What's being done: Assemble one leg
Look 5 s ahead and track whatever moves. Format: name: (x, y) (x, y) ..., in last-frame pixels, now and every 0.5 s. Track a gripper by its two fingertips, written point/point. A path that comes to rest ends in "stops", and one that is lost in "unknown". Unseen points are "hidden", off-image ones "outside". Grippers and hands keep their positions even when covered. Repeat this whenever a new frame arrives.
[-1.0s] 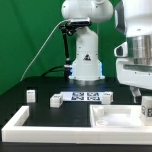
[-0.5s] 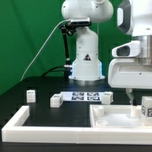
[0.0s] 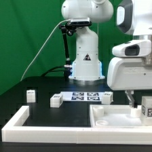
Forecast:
gripper: (137, 107)/outside (144, 107)/outside (143, 106)/outside (144, 106)/outside (148, 105)/outside (147, 105)/outside (144, 104)/outside (141, 105)/outside (137, 107)/outside (143, 107)/outside (144, 107)/outside

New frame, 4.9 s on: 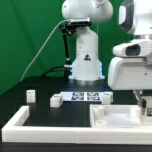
white table leg with marker tags: (149, 111) (149, 111) (149, 112) (149, 112) (149, 112) (149, 112) (149, 112) (149, 112) (149, 112) (150, 111) (136, 111)
white square tabletop: (122, 118) (122, 118) (122, 118) (122, 118) (122, 118) (122, 118) (122, 118) (122, 118) (122, 118) (122, 118) (114, 117)
gripper: (145, 107)/outside (142, 106)/outside (142, 105)/(150, 108) (143, 105)/(147, 108) (141, 104)/(151, 110) (137, 104)/outside (134, 104)/outside (135, 105)/outside (144, 105)/outside (143, 105)/outside (132, 104)/(144, 106)

